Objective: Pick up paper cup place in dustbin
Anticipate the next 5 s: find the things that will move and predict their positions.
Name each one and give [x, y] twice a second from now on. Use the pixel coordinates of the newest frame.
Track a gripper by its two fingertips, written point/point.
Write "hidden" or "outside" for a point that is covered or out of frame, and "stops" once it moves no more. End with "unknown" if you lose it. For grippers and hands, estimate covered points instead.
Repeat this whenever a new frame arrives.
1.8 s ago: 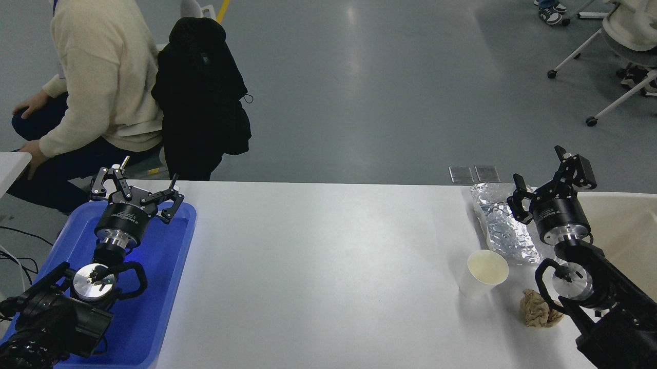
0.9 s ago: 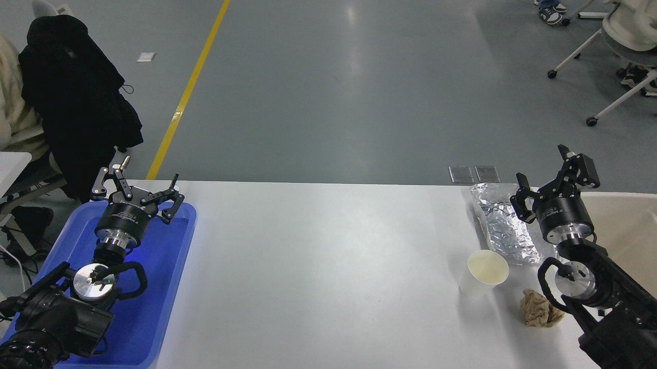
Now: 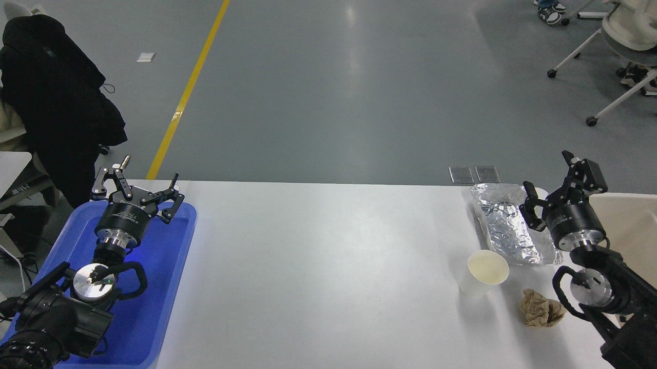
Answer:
robot's right gripper: [561, 150]/[526, 179] [545, 142]/[537, 180] [520, 174]/[544, 205] [531, 192]/[582, 204] [533, 158]/[590, 155] [539, 166]/[598, 159] [521, 232]/[574, 230] [498, 260]/[543, 259] [486, 270]/[517, 270] [497, 274]/[497, 274] [498, 282]/[498, 282]

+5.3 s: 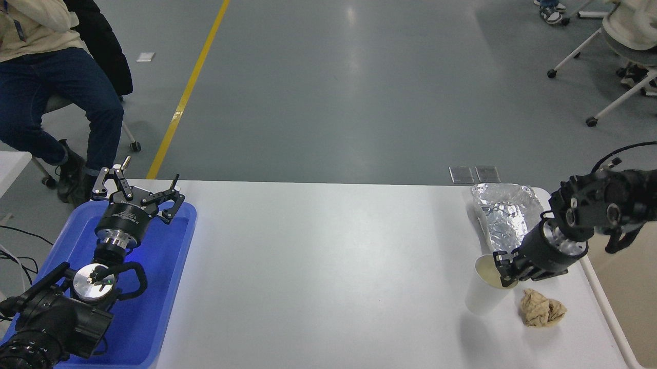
white paper cup: [489, 284] [516, 237] [550, 209] [621, 193] hidden hidden hidden hidden hidden hidden hidden
robot's right gripper: [509, 286]/[509, 286] [543, 238]/[543, 238] [572, 210]/[572, 210] outside outside outside outside outside outside outside outside

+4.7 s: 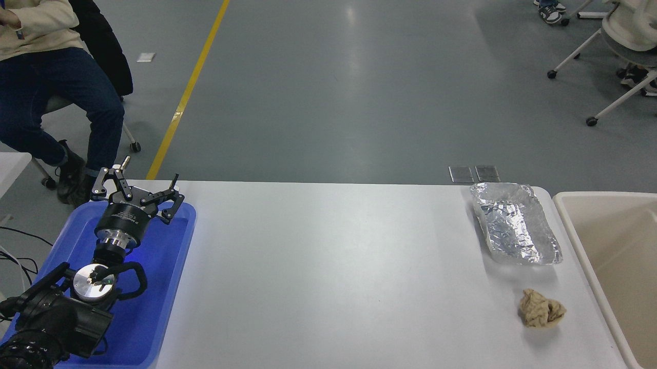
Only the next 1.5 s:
robot's right gripper: outside [656, 238]/outside [567, 254]/[618, 264] [528, 246]/[581, 241]

